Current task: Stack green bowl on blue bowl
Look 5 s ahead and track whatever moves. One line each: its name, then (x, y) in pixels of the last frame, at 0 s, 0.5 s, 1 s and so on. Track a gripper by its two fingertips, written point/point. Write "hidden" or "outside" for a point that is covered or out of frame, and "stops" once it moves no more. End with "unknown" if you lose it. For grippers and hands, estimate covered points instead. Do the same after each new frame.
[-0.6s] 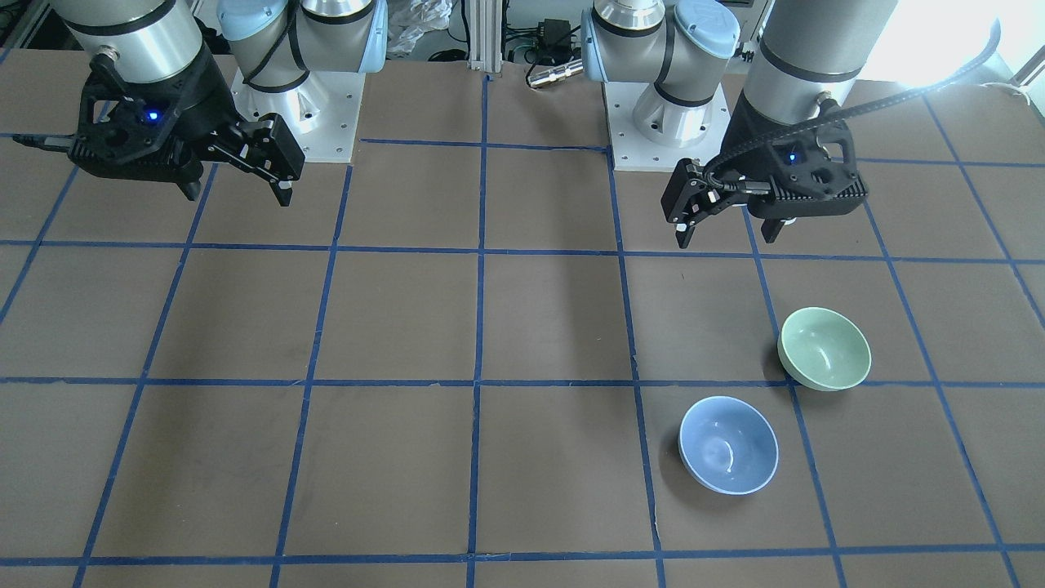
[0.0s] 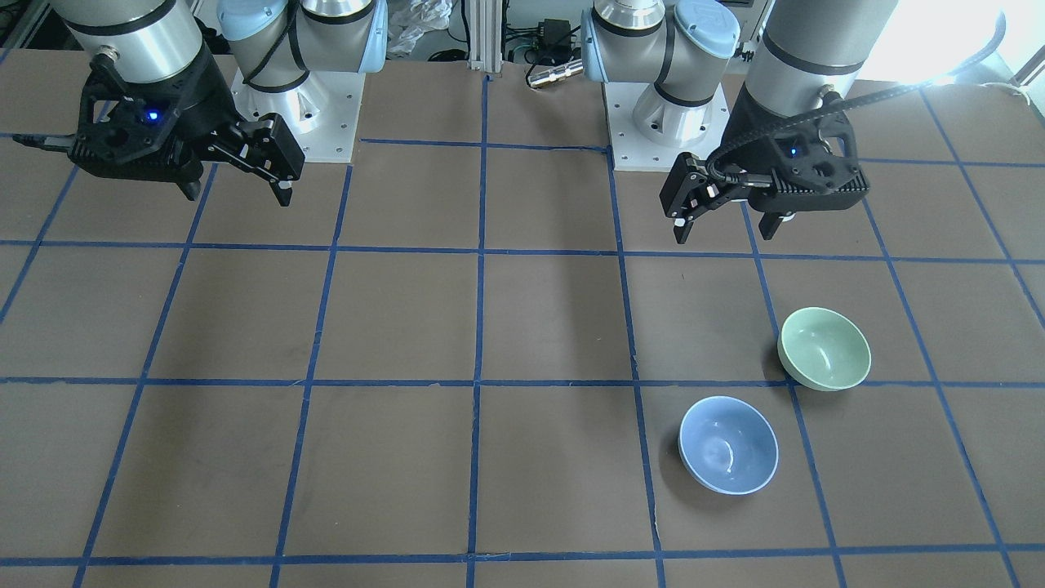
green bowl: (825, 348) (825, 348) (825, 348) (825, 348) (825, 348) (825, 348) (825, 348) (819, 352) (803, 364) (788, 376) (771, 399)
robot's left gripper: (758, 238)/(679, 238) (776, 241)/(697, 240) (873, 261)/(803, 266) (904, 304)/(843, 302) (911, 328)/(857, 324) (894, 347)/(845, 342) (874, 353)/(832, 349) (849, 354)/(845, 353) (869, 357)/(867, 357) (829, 382)/(827, 382) (814, 408)/(811, 407)

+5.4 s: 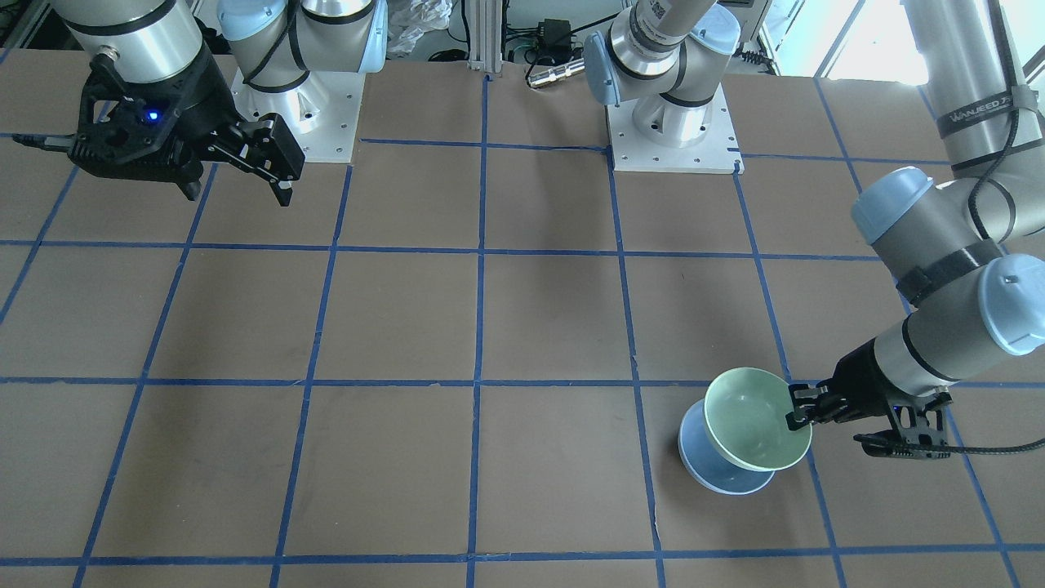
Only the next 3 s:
green bowl: (758, 420) (749, 427) (740, 435) (733, 441) stops
robot's left gripper: (793, 424)/(790, 424) (777, 432)/(774, 431) (792, 432)/(758, 431) (793, 419)/(738, 417) (747, 347)/(682, 343) (759, 252)/(685, 246) (768, 217)/(685, 211)

